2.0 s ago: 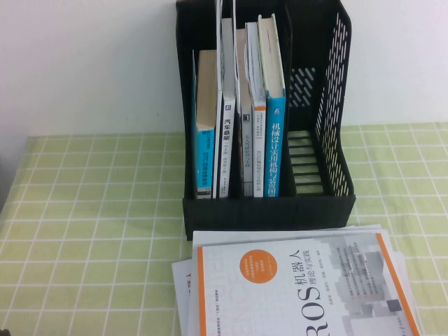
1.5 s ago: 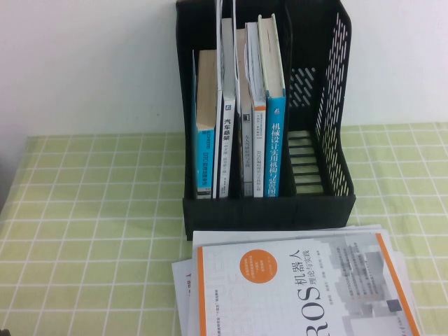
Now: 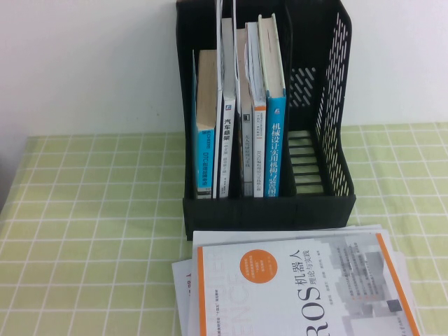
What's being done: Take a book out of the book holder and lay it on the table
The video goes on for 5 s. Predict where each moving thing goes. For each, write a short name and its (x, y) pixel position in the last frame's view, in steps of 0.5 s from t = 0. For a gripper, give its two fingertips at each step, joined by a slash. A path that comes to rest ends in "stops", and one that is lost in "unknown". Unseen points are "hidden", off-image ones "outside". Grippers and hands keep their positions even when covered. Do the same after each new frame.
yellow book with blue spine: (273, 106) (273, 106) (273, 106) (273, 106) (273, 106) (273, 106) (273, 106) (276, 105) (282, 102) (326, 78) (326, 155)
small blue book: (205, 123) (205, 123) (205, 123) (205, 123) (205, 123) (196, 124) (189, 124) (189, 124) (188, 124) (190, 123) (193, 123)
white book with black lettering: (226, 106) (226, 106) (226, 106) (226, 106) (226, 106) (221, 106) (216, 106) (215, 106) (215, 106) (215, 106) (226, 105)
book with gray spine: (245, 112) (245, 112) (245, 112) (245, 112) (245, 112) (245, 112) (245, 112) (245, 112) (244, 112) (252, 110) (270, 106)
white book with orange-tipped spine: (257, 110) (257, 110) (257, 110) (257, 110) (257, 110) (257, 110) (256, 110) (256, 110) (257, 110) (267, 110) (287, 110)
robot's left gripper: outside outside outside (151, 108)/(151, 108) (259, 60)/(259, 60) (245, 89)/(246, 89) (246, 88)/(246, 88) (246, 88)/(246, 88) (246, 88)/(246, 88) (234, 52)/(234, 52) outside
robot's right gripper: outside outside outside outside (364, 143)/(369, 142) (320, 127)/(338, 117) (261, 127)/(281, 113) (266, 127)/(289, 114) (256, 103)/(277, 93) outside outside

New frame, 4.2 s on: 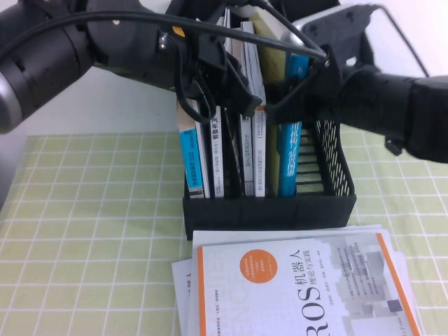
yellow book with blue spine: (284, 101) (354, 63) (308, 217) (324, 220) (316, 269) (306, 281) (305, 293) stops
small blue book: (188, 124) (192, 123) (195, 123) (195, 123) (195, 123) (198, 123) (206, 123) stops
white book with black lettering: (215, 106) (215, 105) (233, 105) stops
book with gray spine: (244, 112) (258, 109) (279, 104) stops
white book with orange-tipped spine: (257, 110) (273, 110) (297, 110) stops
robot's left gripper: (246, 85)/(246, 85) (213, 19)/(213, 19) outside (42, 116)/(42, 116) (29, 156)/(29, 156) (24, 209)/(24, 209) (31, 266)/(31, 266) outside outside (53, 328)/(53, 328) outside
robot's right gripper: (263, 84)/(284, 75) outside (295, 163)/(297, 137) (324, 218)/(323, 194) (236, 288)/(235, 266) outside/(234, 318) outside (362, 262)/(362, 262) (387, 324)/(387, 324) (392, 331)/(392, 331) (392, 331)/(392, 331)

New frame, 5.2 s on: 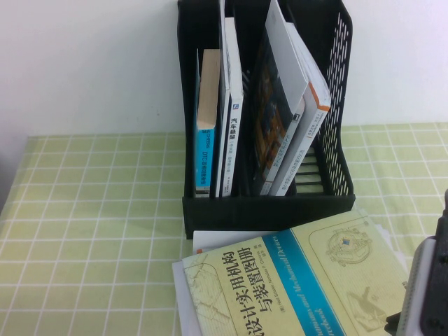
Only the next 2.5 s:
robot's right gripper: (392, 331)/(392, 331) (394, 334)/(394, 334) outside outside outside outside

